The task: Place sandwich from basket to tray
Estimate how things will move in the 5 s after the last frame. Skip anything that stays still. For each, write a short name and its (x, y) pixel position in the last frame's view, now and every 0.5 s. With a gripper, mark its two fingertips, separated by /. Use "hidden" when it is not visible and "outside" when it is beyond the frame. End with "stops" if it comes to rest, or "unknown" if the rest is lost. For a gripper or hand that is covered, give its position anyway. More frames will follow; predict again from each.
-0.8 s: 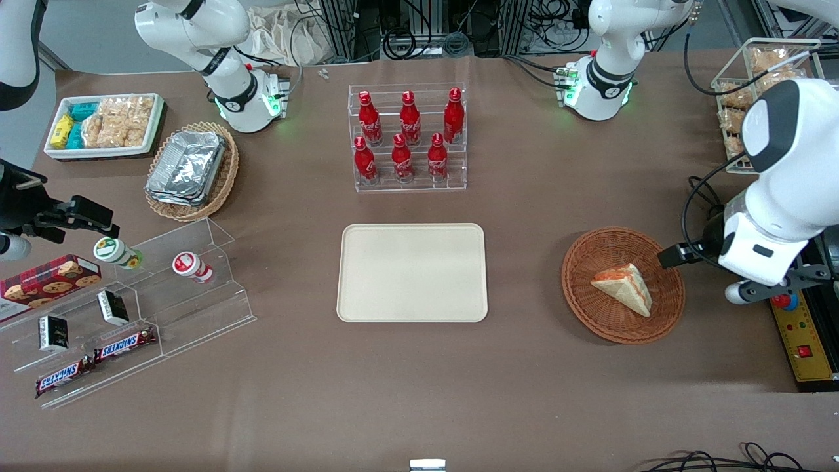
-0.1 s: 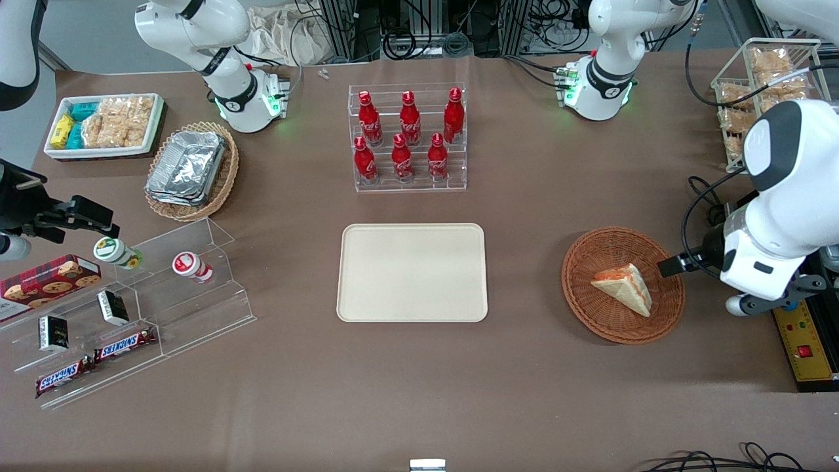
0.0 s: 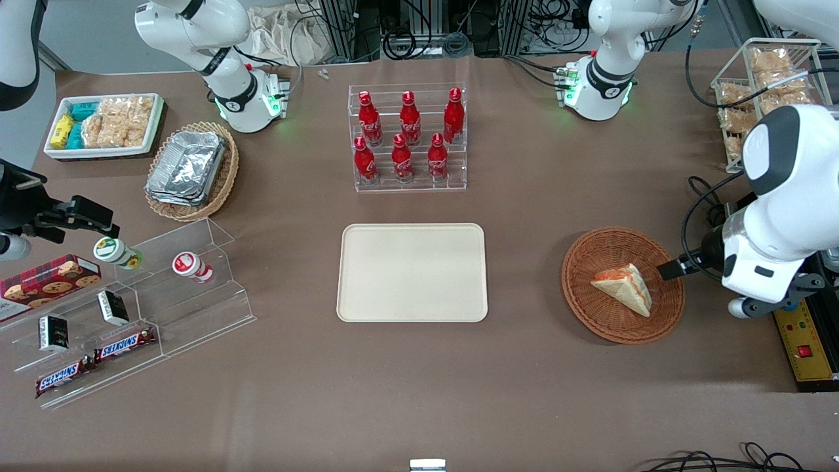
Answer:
triangular sandwich: (625, 287) (625, 287) (625, 287) (625, 287) (625, 287) (625, 287) (626, 286) (642, 282) (616, 270) (539, 258) (479, 264)
gripper: (667, 281)/(708, 262) (646, 289)/(676, 262) (642, 289)/(666, 263) (630, 289)/(652, 263) (628, 289)/(648, 264) (622, 290)/(640, 264) (623, 287)/(633, 272) (639, 280)/(643, 274) (634, 268)/(640, 264) (521, 238)/(529, 236) (464, 248)/(470, 248)

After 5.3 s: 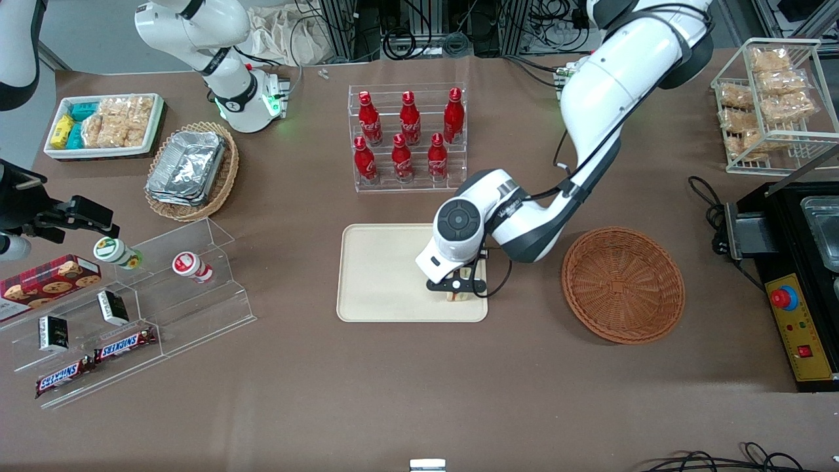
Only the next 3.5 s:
gripper: (455, 263)/(462, 263) (463, 269)/(470, 270) (451, 272)/(481, 273) (486, 280)/(527, 275) (590, 287)/(634, 274) (699, 242)/(742, 224) (725, 244)/(769, 225) (693, 254)/(740, 238)

